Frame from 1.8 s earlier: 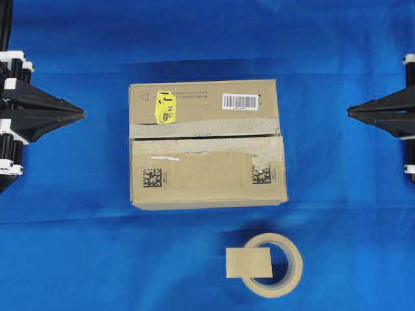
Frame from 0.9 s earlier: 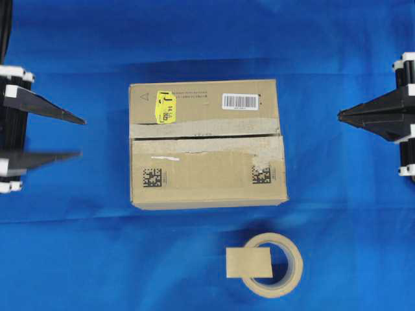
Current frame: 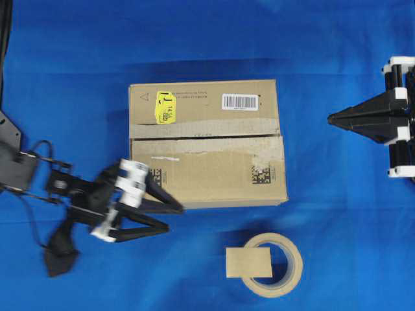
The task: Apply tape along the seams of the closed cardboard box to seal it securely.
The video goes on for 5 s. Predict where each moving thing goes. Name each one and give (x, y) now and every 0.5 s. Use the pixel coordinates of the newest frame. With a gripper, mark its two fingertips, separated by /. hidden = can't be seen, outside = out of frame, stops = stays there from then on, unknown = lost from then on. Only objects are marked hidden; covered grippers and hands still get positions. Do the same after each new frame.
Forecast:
tan strip of tape: (249, 262) (249, 262) (249, 262) (248, 264) (246, 266) (241, 249) (237, 171) (228, 153) (218, 138) (214, 136) (211, 136)
robot's left gripper: (181, 210)/(164, 232) (226, 237)/(203, 246) (244, 257)/(222, 260) (228, 262)/(227, 262) (232, 263)/(230, 264) (231, 248)/(230, 249) (226, 166)/(225, 167) (215, 130)/(214, 131) (203, 132)/(202, 133) (192, 135)/(191, 137) (192, 132)/(190, 134)
robot's right gripper: (342, 128)/(340, 111) (341, 128)/(339, 111) (339, 129)/(337, 112) (335, 130)/(333, 114) (335, 129)/(333, 113) (335, 129)/(333, 113) (334, 129)/(332, 114) (329, 128)/(328, 113) (313, 129)/(312, 113) (295, 130)/(295, 115) (258, 136)/(258, 102)

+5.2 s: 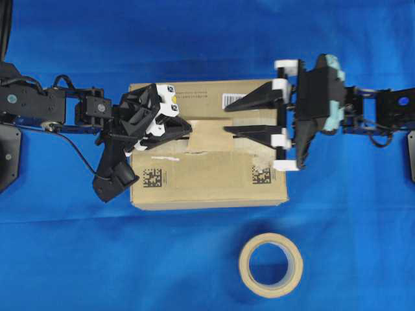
robot's left gripper: (192, 132)/(190, 134) (191, 132)/(190, 133) (192, 131)/(190, 132) (192, 130)/(186, 135) (205, 118)/(183, 134) (201, 119)/(175, 134) (199, 113)/(175, 131) (189, 103)/(183, 128) (199, 134)/(199, 136) (208, 133)/(208, 135) (197, 133)/(197, 135)
robot's right gripper: (234, 136)/(235, 101) (225, 149)/(226, 114) (219, 151)/(221, 118) (218, 150)/(220, 118) (219, 150)/(221, 118) (220, 151)/(222, 119) (222, 149)/(224, 117) (230, 122)/(232, 96) (214, 115)/(216, 103) (206, 133)/(208, 122) (221, 137)/(223, 126)

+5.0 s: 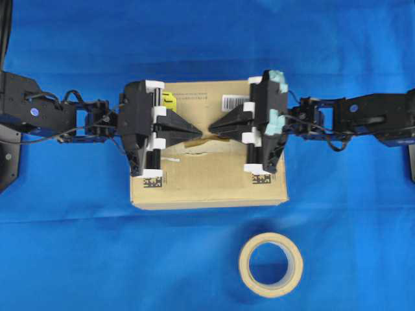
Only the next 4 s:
robot's left gripper: (196, 133)/(196, 135) (191, 127)/(191, 130) (209, 147)/(208, 149) (207, 151)/(207, 153) (190, 152)/(190, 154) (191, 153)/(190, 156) (176, 147)/(175, 150) (117, 139)/(116, 142) (83, 143)/(82, 146)
robot's right gripper: (222, 137)/(223, 126) (236, 132)/(238, 121) (213, 134)/(214, 122) (211, 151)/(212, 139) (232, 156)/(233, 145) (241, 156)/(241, 145) (280, 142)/(279, 128) (336, 141)/(334, 127) (345, 149)/(344, 136)

